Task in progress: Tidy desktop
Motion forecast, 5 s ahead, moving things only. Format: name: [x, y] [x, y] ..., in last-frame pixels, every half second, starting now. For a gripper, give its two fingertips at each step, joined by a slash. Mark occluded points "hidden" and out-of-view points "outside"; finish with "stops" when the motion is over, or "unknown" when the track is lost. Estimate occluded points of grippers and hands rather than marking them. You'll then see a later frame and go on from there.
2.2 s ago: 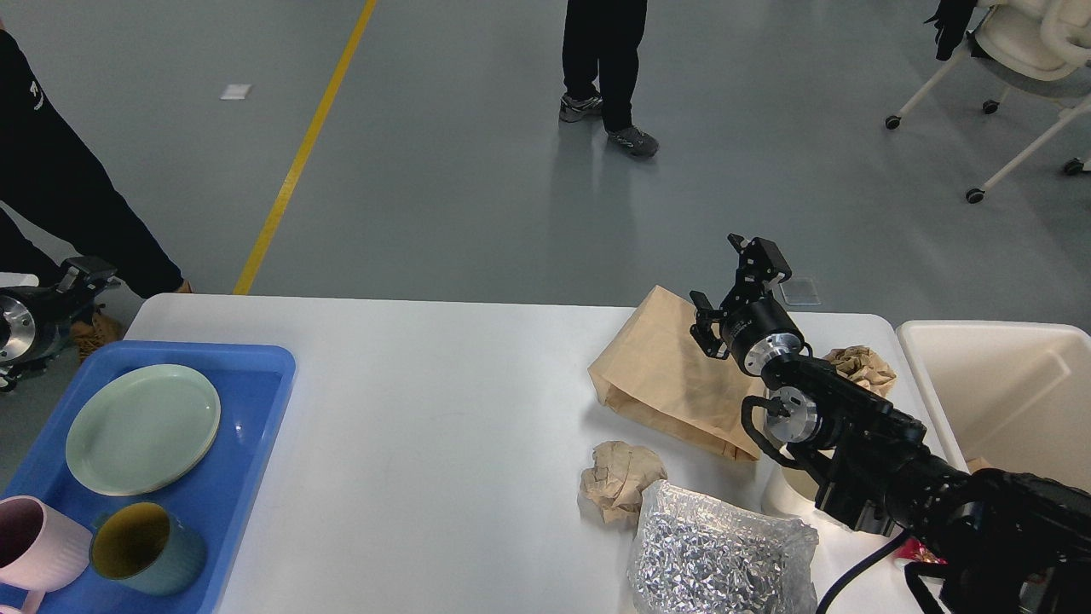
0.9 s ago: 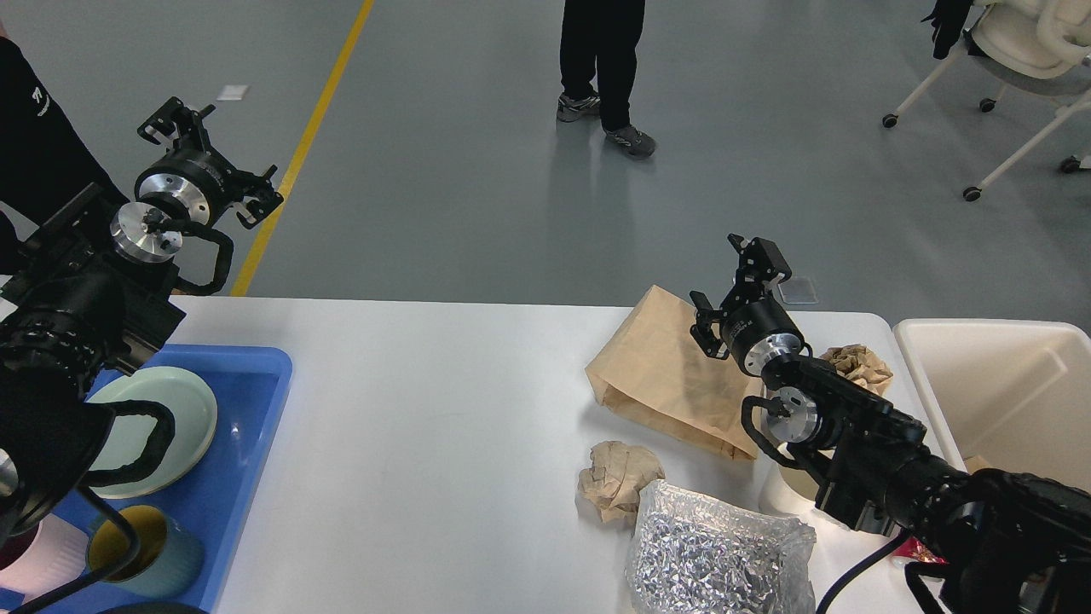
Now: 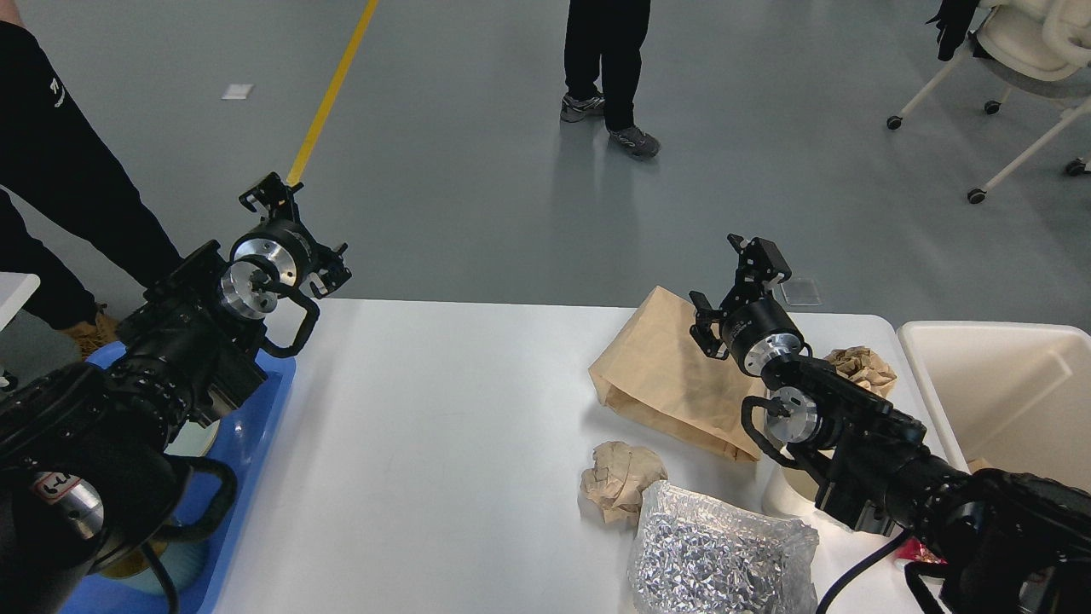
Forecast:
robot's left gripper: [300, 188]/[339, 242] [274, 178]/[325, 221] [286, 185]/[340, 225] [290, 203]/[344, 243] [291, 203]/[345, 242] [291, 203]/[345, 242] [291, 203]/[345, 242] [291, 203]/[345, 242] [291, 203]/[345, 242] [289, 202]/[343, 241] [265, 196]/[324, 231]
robot's right gripper: [734, 237]/[700, 288] [734, 237]/[700, 288] [734, 237]/[700, 288] [734, 237]/[700, 288] [734, 237]/[700, 288] [734, 237]/[700, 288] [730, 233]/[696, 285] [732, 176]/[696, 231] [741, 148]/[703, 204] [802, 124]/[760, 181] [810, 111]/[780, 174]

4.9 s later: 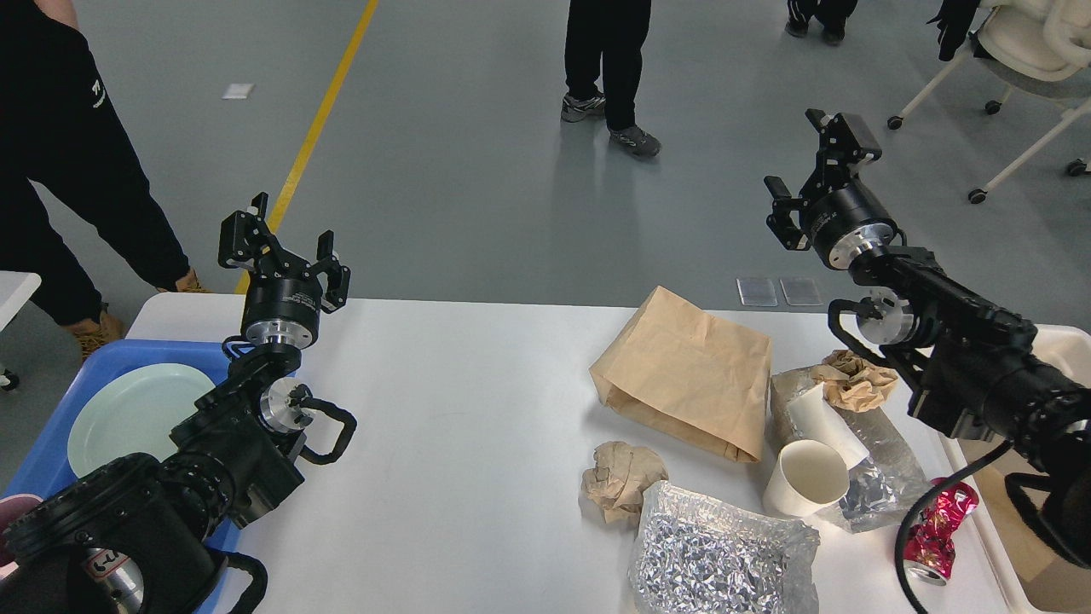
white paper cup: [805, 479] [805, 479] [805, 479] [805, 479] [805, 479] [805, 479] [805, 477] [805, 452] [821, 340] [912, 160] [1048, 274]
robot's right gripper: [813, 111]/[775, 172] [778, 229]/[821, 274] [764, 324]/[842, 338] [779, 289]/[871, 289] [836, 425]/[921, 442] [813, 472]/[889, 493] [854, 489]/[854, 489] [840, 463]/[840, 463] [860, 331]/[860, 331] [927, 153]/[927, 153] outside

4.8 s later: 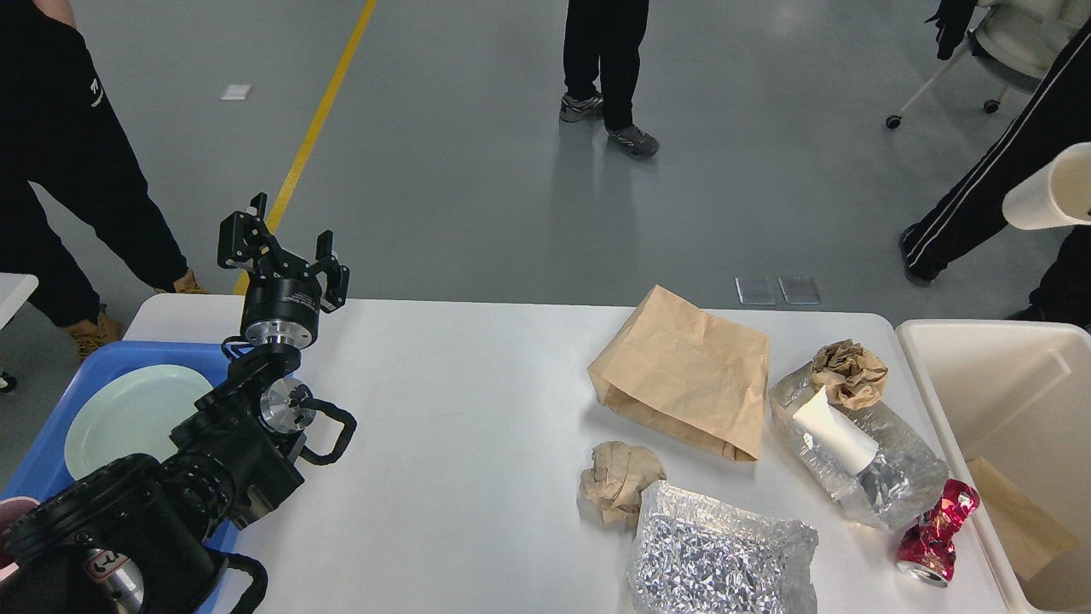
white paper cup: [1060, 188] [1029, 400] [1013, 513] hidden hidden hidden hidden hidden hidden hidden hidden
robot's right gripper: outside outside [1086, 390]/outside [840, 210]/[910, 235] [725, 174]/[810, 191] [738, 270]/[804, 291] [701, 323]/[760, 343] [718, 340]/[778, 359] [730, 353]/[767, 366] [745, 370]/[745, 370] [738, 358]/[738, 358]

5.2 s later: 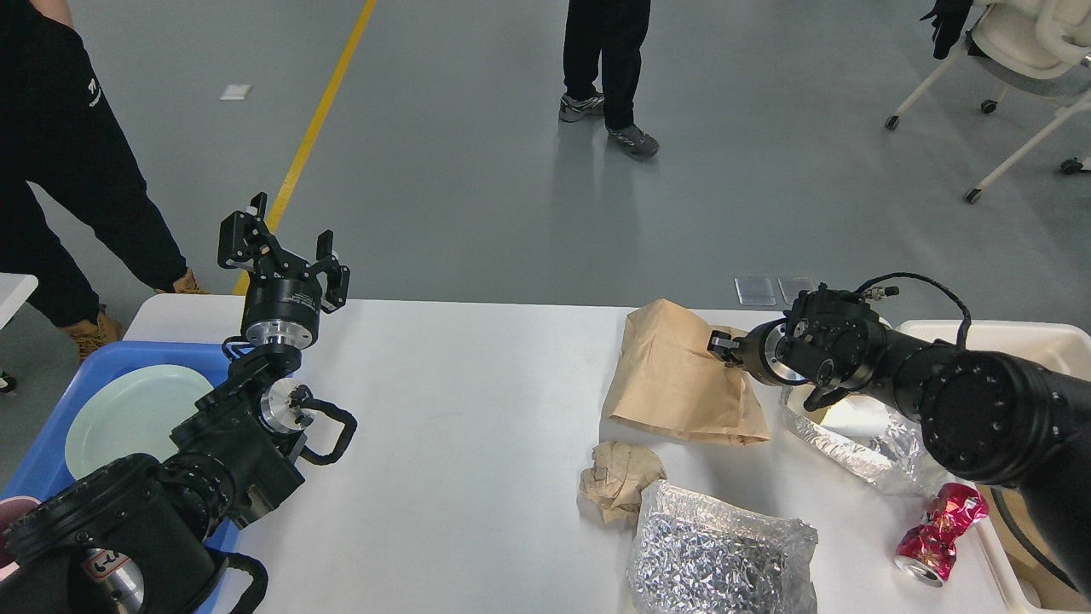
brown paper bag: [684, 377] [717, 255] [825, 113] [1047, 313] [1079, 428] [1057, 548] stops
robot's right gripper: [734, 355]/[734, 355] [786, 219]/[786, 219] [891, 77]/[891, 77] outside outside [1081, 336]/outside [837, 267]/[911, 293] [774, 180]/[865, 200] [857, 312]/[944, 338] [910, 473]/[992, 513] [926, 519]/[1005, 560]

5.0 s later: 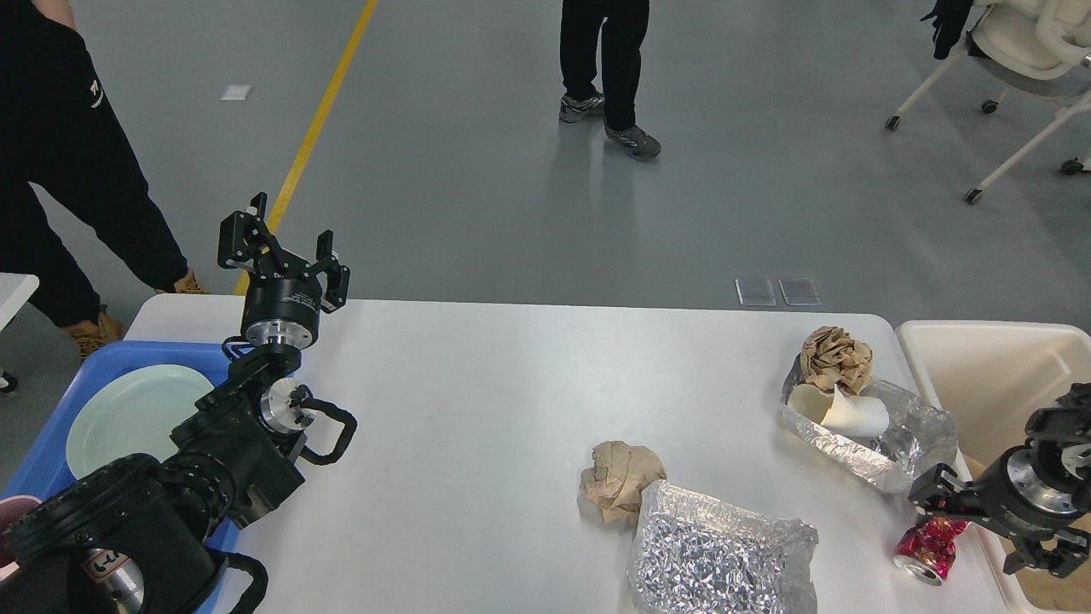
crushed red can: [941, 532] [941, 532] [941, 534] [944, 541] [976, 500] [993, 386] [970, 150] [1056, 205] hidden hidden hidden
robot's right gripper: [925, 519]/[1005, 560] [925, 504]/[1003, 544] [916, 511]/[992, 549] [932, 523]/[963, 540] [955, 542]/[955, 542] [997, 400]/[997, 400] [964, 127]/[964, 127] [1075, 197]/[1075, 197] outside [1039, 334]/outside [799, 228]/[866, 250]

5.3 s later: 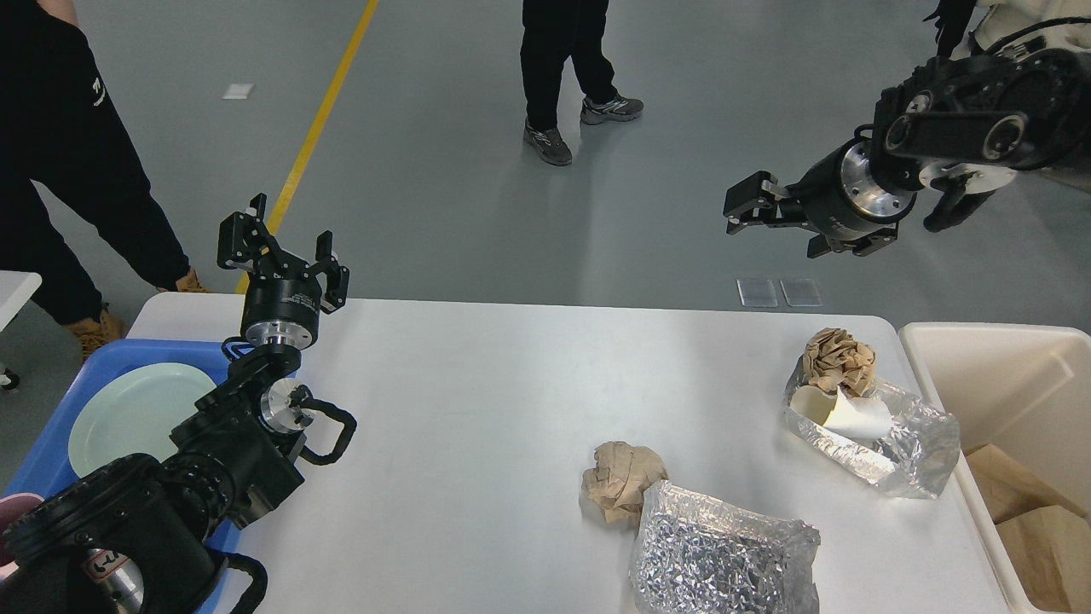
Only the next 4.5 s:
open foil tray: [871, 430] [871, 430] [871, 430] [871, 430] [871, 430] [871, 430] [851, 408] [814, 354] [802, 236] [850, 190]
squashed white paper cup: [840, 411] [840, 411] [840, 411] [840, 411] [840, 411] [840, 411] [824, 393] [792, 341] [775, 218] [821, 168]
crumpled brown paper ball: [835, 360] [835, 360] [835, 360] [835, 360] [835, 360] [835, 360] [819, 345] [782, 300] [756, 172] [801, 119]
robot's right gripper: [734, 219]/[808, 241] [715, 165]/[803, 194] [852, 286]/[931, 316] [894, 407]/[965, 443] [917, 430]/[983, 468] [916, 449]/[947, 467] [915, 451]/[915, 451] [882, 386]/[882, 386] [874, 260]/[874, 260] [918, 190]/[918, 190]

